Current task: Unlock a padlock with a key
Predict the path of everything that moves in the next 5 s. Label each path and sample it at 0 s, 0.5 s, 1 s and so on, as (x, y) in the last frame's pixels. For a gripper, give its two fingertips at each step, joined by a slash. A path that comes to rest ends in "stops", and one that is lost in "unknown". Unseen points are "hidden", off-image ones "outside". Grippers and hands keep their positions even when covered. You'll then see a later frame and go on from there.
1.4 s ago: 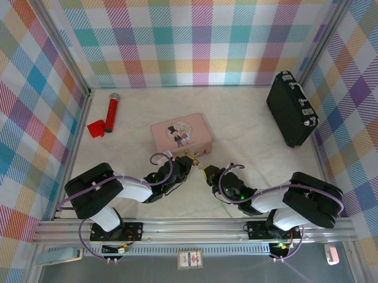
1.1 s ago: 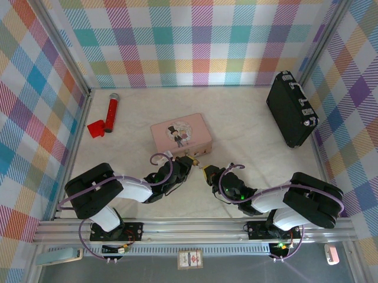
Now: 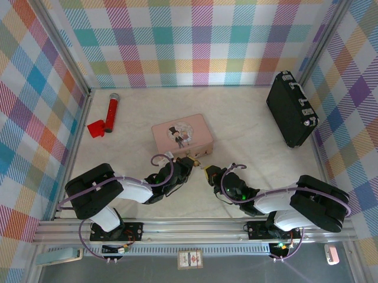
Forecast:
small silver key: (201, 167) (202, 167) (202, 167) (202, 167) (203, 168) (200, 169) (197, 170) (195, 170) stops
robot's right gripper: (207, 166)/(207, 166) (207, 166)/(207, 166) (207, 166)/(207, 166) (207, 166)/(207, 166) (206, 166)/(206, 166) (211, 157)/(215, 163) (209, 164)/(215, 165) (200, 169)/(204, 168) (192, 171)/(196, 168) stops

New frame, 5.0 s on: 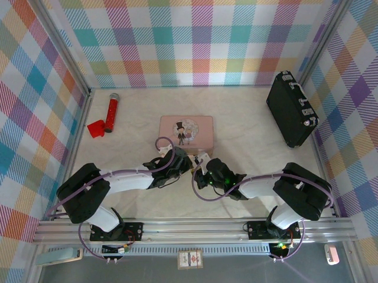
pink tin box: (186, 137) (186, 136) (186, 136) (186, 135) (185, 135) (185, 135) (186, 135) (188, 133) (193, 131) stops
brass padlock: (188, 165) (188, 164) (188, 163) (189, 163) (189, 162) (189, 162) (189, 161) (191, 160) (195, 159) stops
robot's left gripper: (189, 159)/(189, 159) (189, 158)/(189, 158) (188, 158)/(188, 158) (187, 159)/(189, 157) (180, 164)/(188, 158) (158, 154)/(170, 149) (144, 143)/(159, 140) (159, 135)/(172, 133) (169, 138)/(181, 137) (169, 141)/(180, 140) (169, 142)/(180, 140)
robot's right gripper: (193, 170)/(193, 169) (193, 168)/(193, 168) (192, 168)/(193, 168) (192, 168)/(192, 168) (195, 167)/(195, 167) (193, 163)/(197, 163) (191, 155)/(196, 154) (195, 154)/(202, 151) (201, 148)/(207, 147) (200, 154)/(205, 153) (198, 152)/(202, 151)

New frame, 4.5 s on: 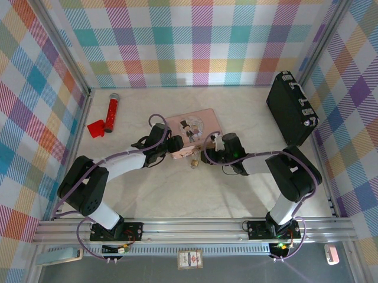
brass padlock: (196, 159) (196, 159) (196, 159) (195, 159) (195, 159) (197, 157) (199, 155) (204, 152) (211, 154) (217, 159) (222, 169)
small silver key: (193, 167) (193, 167) (193, 167) (193, 167) (193, 167) (193, 163) (194, 161) (198, 157) (206, 158) (213, 164) (222, 177)
robot's left gripper: (169, 141)/(180, 140) (169, 142)/(180, 140) (169, 142)/(180, 140) (169, 142)/(180, 140) (169, 142)/(179, 140) (172, 144)/(181, 141) (172, 147)/(181, 144) (172, 148)/(181, 144) (172, 147)/(181, 143) (170, 139)/(180, 136) (143, 150)/(157, 147)
robot's right gripper: (200, 154)/(205, 153) (198, 152)/(202, 151) (199, 152)/(203, 152) (197, 153)/(200, 153) (200, 150)/(200, 151) (203, 150)/(203, 150) (206, 150)/(206, 150) (213, 146)/(213, 147) (219, 147)/(219, 147) (219, 151)/(220, 151) (228, 165)/(229, 165)

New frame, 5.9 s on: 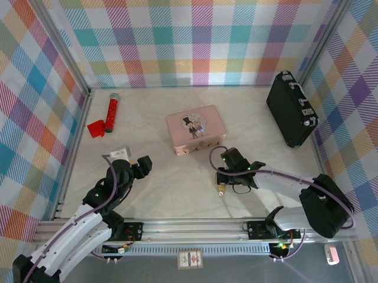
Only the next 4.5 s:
robot's left gripper: (129, 158)/(144, 155) (127, 162)/(144, 158) (126, 159)/(143, 156) (109, 148)/(132, 142) (106, 149)/(128, 143) (119, 140)/(140, 139) (114, 139)/(135, 137) stops
robot's right gripper: (219, 176)/(219, 176) (215, 175)/(218, 175) (216, 169)/(221, 169) (230, 143)/(251, 139) (245, 142)/(269, 140) (250, 143)/(273, 144) (254, 142)/(275, 143) (248, 134)/(269, 133) (253, 135)/(272, 135) (252, 134)/(272, 135)

